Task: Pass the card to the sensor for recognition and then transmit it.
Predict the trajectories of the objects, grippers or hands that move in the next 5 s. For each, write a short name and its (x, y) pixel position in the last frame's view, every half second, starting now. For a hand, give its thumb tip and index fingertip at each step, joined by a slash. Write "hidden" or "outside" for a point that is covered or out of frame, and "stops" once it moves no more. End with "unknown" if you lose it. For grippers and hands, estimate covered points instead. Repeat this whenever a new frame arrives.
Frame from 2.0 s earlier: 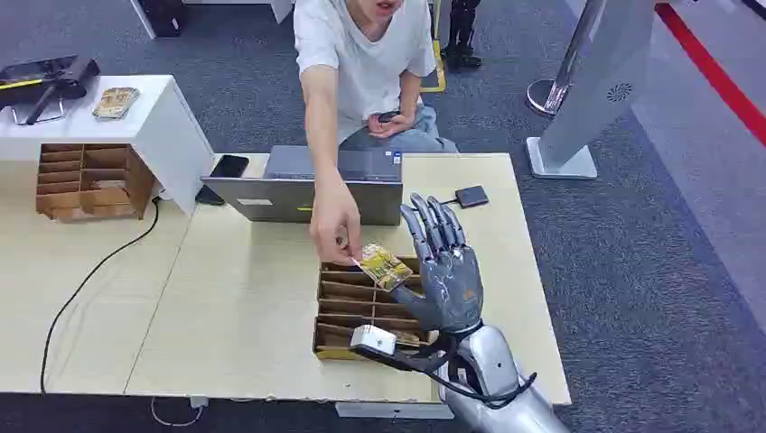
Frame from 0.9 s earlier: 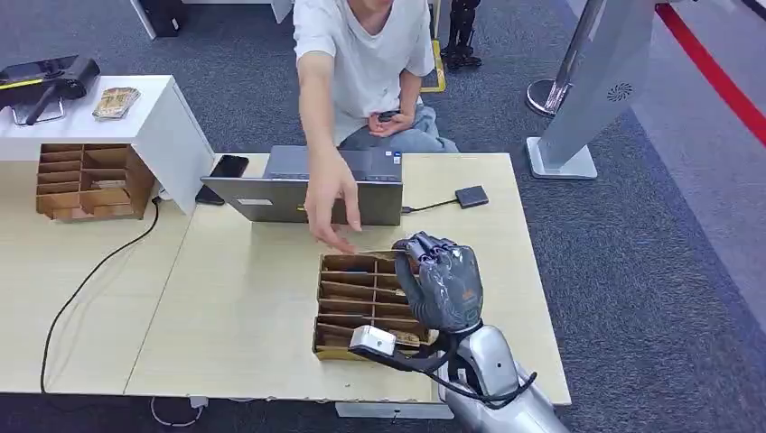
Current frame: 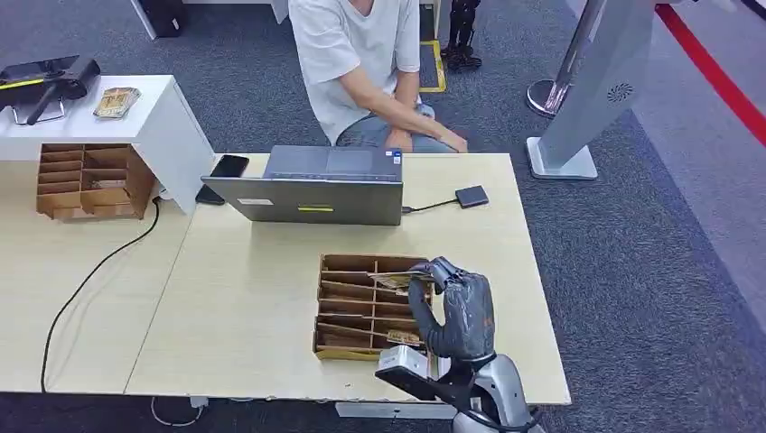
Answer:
yellow printed card: (396, 280) (421, 297) (435, 306) (448, 314) (460, 320) (471, 327) (474, 336) (478, 346) (480, 353) stops
robot hand: (415, 282)/(410, 269) (442, 303)/(438, 288) (454, 312)/(452, 299) (464, 320)/(464, 307) (474, 327)/(476, 315) (482, 334)/(486, 322) (485, 343)/(490, 330) (488, 352)/(494, 339) (491, 356)/(497, 344) (488, 360)/(494, 348) (485, 358)/(490, 346)
human hand on the left: (445, 145)/(464, 151) (458, 147)/(474, 153) (452, 146)/(467, 153) (457, 151)/(472, 158) (472, 159)/(484, 167) (483, 166)/(493, 174) (482, 165)/(492, 173) (481, 164)/(492, 171) (483, 165)/(492, 173) (491, 166)/(500, 175) (485, 163)/(496, 171)
human hand on the right: (406, 148)/(394, 154) (416, 147)/(408, 154) (428, 146)/(420, 153) outside outside outside outside outside outside outside outside

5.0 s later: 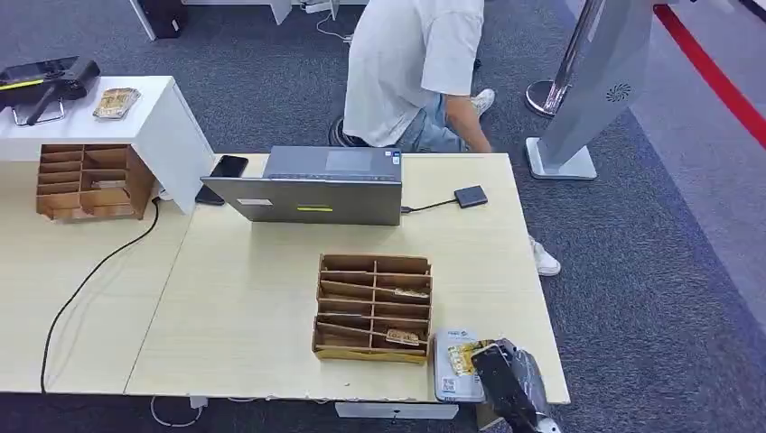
yellow printed card: (475, 356) (474, 356) (473, 356) (472, 355) (473, 355) (474, 350) (477, 339) (479, 329) (475, 322) (472, 313) (468, 301)
robot hand: (485, 358)/(490, 346) (484, 357)/(489, 345) (483, 357)/(489, 345) (483, 356)/(489, 344) (484, 356)/(490, 343) (485, 351)/(491, 339) (487, 343)/(492, 330) (490, 335)/(493, 322) (488, 328)/(491, 316) (486, 319)/(488, 306) (483, 307)/(484, 294)
human hand on the left: (485, 163)/(496, 171) (445, 153)/(451, 162) (405, 144)/(407, 153) (369, 138)/(365, 148) (349, 145)/(341, 157) (348, 144)/(337, 158) (350, 144)/(337, 155) (353, 144)/(336, 152) (398, 147)/(399, 164) (423, 159)/(424, 189) (437, 178)/(425, 222)
human hand on the right: outside outside outside (494, 104)/(488, 122) (475, 98)/(472, 116) (436, 108)/(443, 121) (425, 121)/(432, 134) (414, 134)/(420, 147) (419, 137)/(426, 151) (423, 143)/(430, 155) (425, 149)/(432, 158)

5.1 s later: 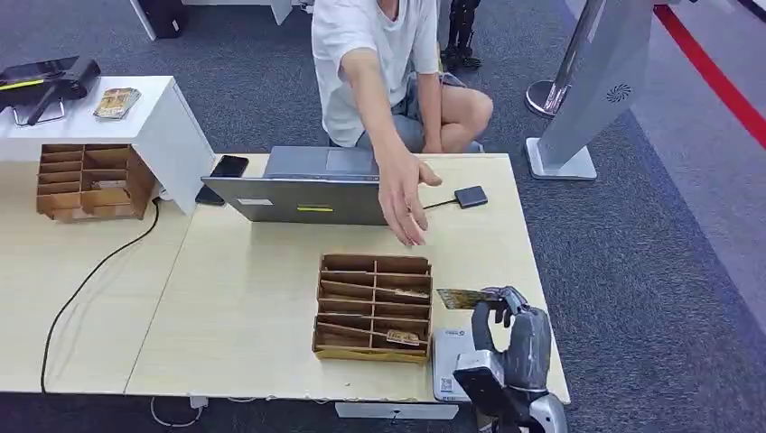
yellow printed card: (467, 299) (460, 277) (450, 256) (408, 244) (443, 98) (442, 91) (440, 84) (451, 115) (442, 135) (429, 161) (428, 164)
robot hand: (482, 305)/(483, 292) (476, 284)/(477, 270) (460, 263)/(461, 250) (406, 279)/(440, 212) (395, 287)/(440, 212) (390, 294)/(433, 218) (384, 301)/(426, 224) (382, 311)/(413, 233) (384, 316)/(402, 239) (390, 316)/(403, 242) (394, 317)/(404, 245)
human hand on the left: (439, 182)/(425, 228) (429, 230)/(432, 275) (436, 255)/(442, 269) (390, 242)/(400, 252) (443, 86)/(432, 110) (446, 82)/(440, 103) (450, 78)/(449, 97) (458, 105)/(454, 123) (442, 128)/(439, 144) (421, 123)/(424, 130) (406, 130)/(407, 138)
human hand on the right: (425, 151)/(432, 159) outside outside outside (403, 151)/(408, 159) (385, 143)/(393, 154) (367, 135)/(378, 148) (365, 139)/(375, 151) stops

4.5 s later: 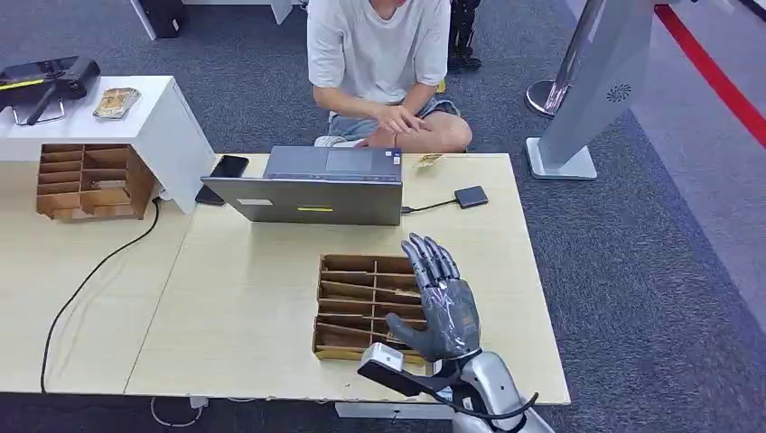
robot hand: (390, 316)/(403, 242) (394, 317)/(404, 245) (398, 319)/(405, 248) (401, 321)/(406, 250) (402, 321)/(406, 251) (402, 322)/(406, 251) (402, 315)/(402, 257) (403, 312)/(401, 268) stops
human hand on the left: (421, 123)/(424, 130) (406, 130)/(407, 138) (391, 136)/(391, 145) (379, 141)/(378, 151) stops

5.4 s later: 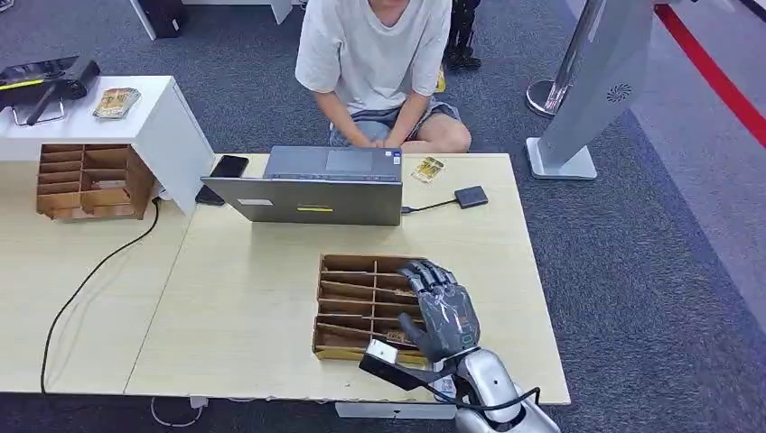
yellow printed card: (410, 295) (410, 295) (410, 295) (411, 299) (411, 301) (405, 298) (393, 289) (388, 285) (389, 280) (399, 275) (401, 256)
robot hand: (402, 316)/(400, 270) (403, 313)/(400, 282) (403, 312)/(401, 285) (406, 309)/(402, 292) (406, 306)/(403, 295) (403, 301)/(400, 292) (399, 297)/(396, 287) (396, 298)/(393, 286) (405, 294)/(395, 283) (410, 285)/(399, 279) (414, 264)/(402, 258)
human hand on the left: (377, 144)/(378, 152) (377, 144)/(378, 152) (377, 144)/(378, 152) (377, 144)/(378, 152) (377, 144)/(378, 152) (377, 144)/(378, 152) (377, 143)/(378, 152) (377, 142)/(378, 152) (393, 117)/(395, 130) (370, 112)/(375, 133) (394, 166)/(378, 192)

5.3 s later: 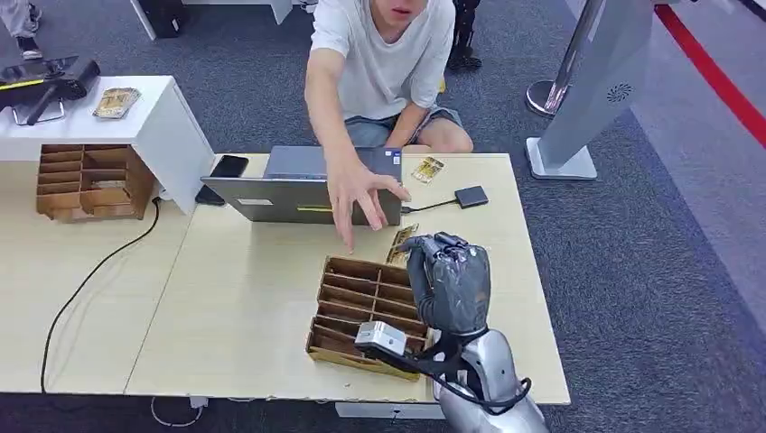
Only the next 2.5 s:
yellow printed card: (402, 245) (387, 222) (372, 199) (363, 185) hidden hidden
robot hand: (415, 251)/(405, 245) (393, 247)/(396, 217) (371, 242)/(387, 189) (369, 254)/(390, 183) (397, 289)/(411, 211) (425, 325)/(432, 239)
human hand on the left: (408, 197)/(379, 227) (398, 185)/(372, 213) (388, 173)/(365, 200) (384, 160)/(363, 183) (390, 143)/(371, 163) (395, 126)/(379, 142)
human hand on the right: (379, 151)/(379, 158) (379, 151)/(379, 158) (379, 151)/(379, 158) (380, 147)/(378, 155) (380, 136)/(375, 147) (380, 126)/(372, 138)

